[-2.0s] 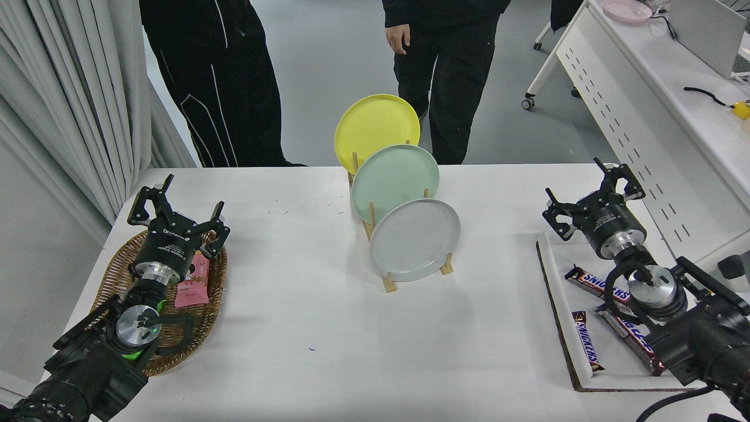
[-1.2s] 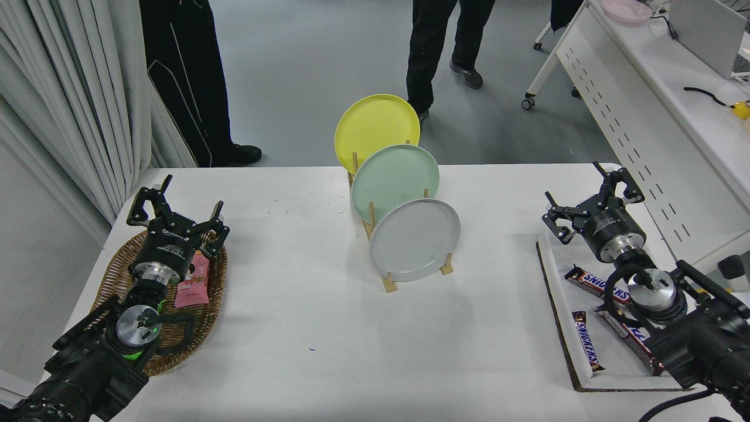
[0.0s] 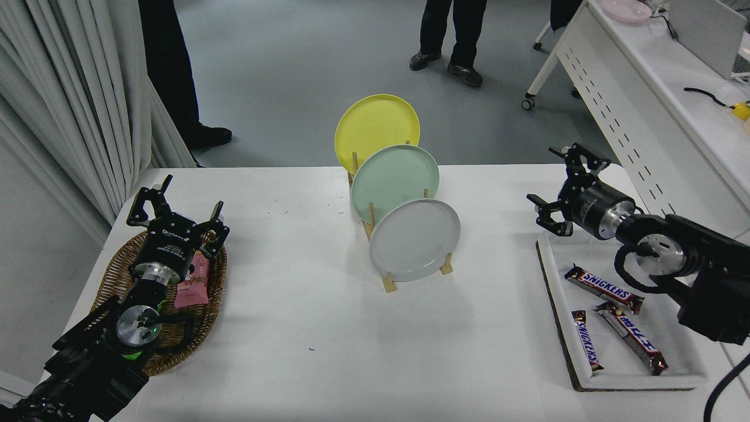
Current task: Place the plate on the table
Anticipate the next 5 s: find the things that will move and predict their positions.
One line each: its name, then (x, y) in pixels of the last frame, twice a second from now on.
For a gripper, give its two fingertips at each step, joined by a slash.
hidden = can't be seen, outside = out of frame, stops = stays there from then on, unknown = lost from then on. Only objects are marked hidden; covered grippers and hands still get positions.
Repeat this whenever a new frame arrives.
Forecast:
right gripper: (527, 196)/(550, 149) (501, 219)/(504, 169) (481, 228)/(472, 178) (451, 232)/(436, 181) (428, 229)/(417, 178) (427, 226)/(423, 175) (429, 222)/(429, 175) (420, 216)/(421, 181) (414, 216)/(415, 184) (414, 212)/(415, 186) (413, 206)/(414, 194)

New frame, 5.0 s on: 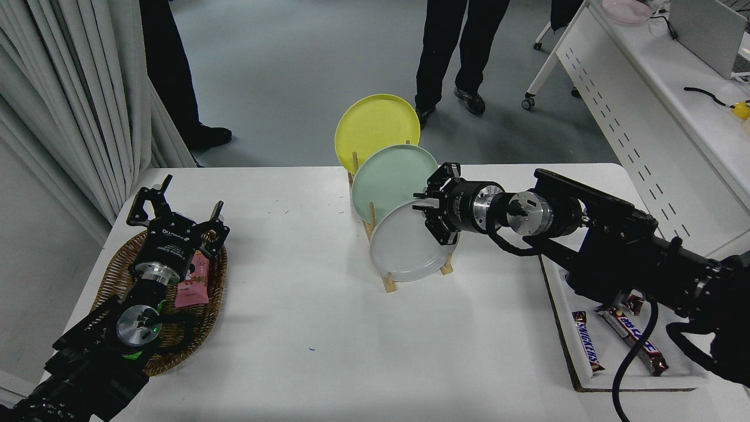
grey plate: (415, 239) (415, 240) (413, 235) (417, 211) (403, 211) (378, 266) (376, 345) (375, 362) (376, 361) (380, 362) (387, 366)
right gripper: (412, 206)/(414, 195) (414, 203)/(414, 196) (417, 193)/(417, 188) (422, 164)/(423, 158) (416, 162)/(417, 156) (397, 216)/(400, 209) (402, 298)/(404, 292) (409, 325)/(409, 319) (412, 329)/(412, 324) (416, 332)/(415, 326) (423, 336)/(422, 330)

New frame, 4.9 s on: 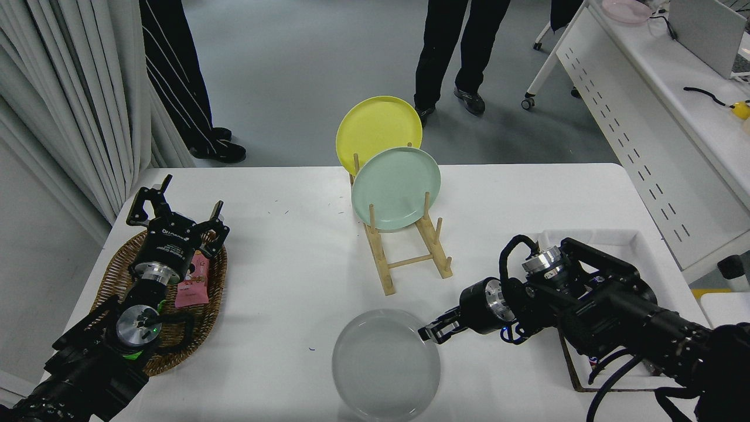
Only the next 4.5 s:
right gripper: (422, 336)/(421, 331) (430, 335)/(429, 329) (429, 333)/(429, 327) (422, 335)/(434, 323) (422, 315)/(444, 285) (430, 228)/(452, 182) (464, 133)/(497, 81) (504, 120)/(549, 76) (529, 150)/(581, 117) (527, 177)/(579, 151)

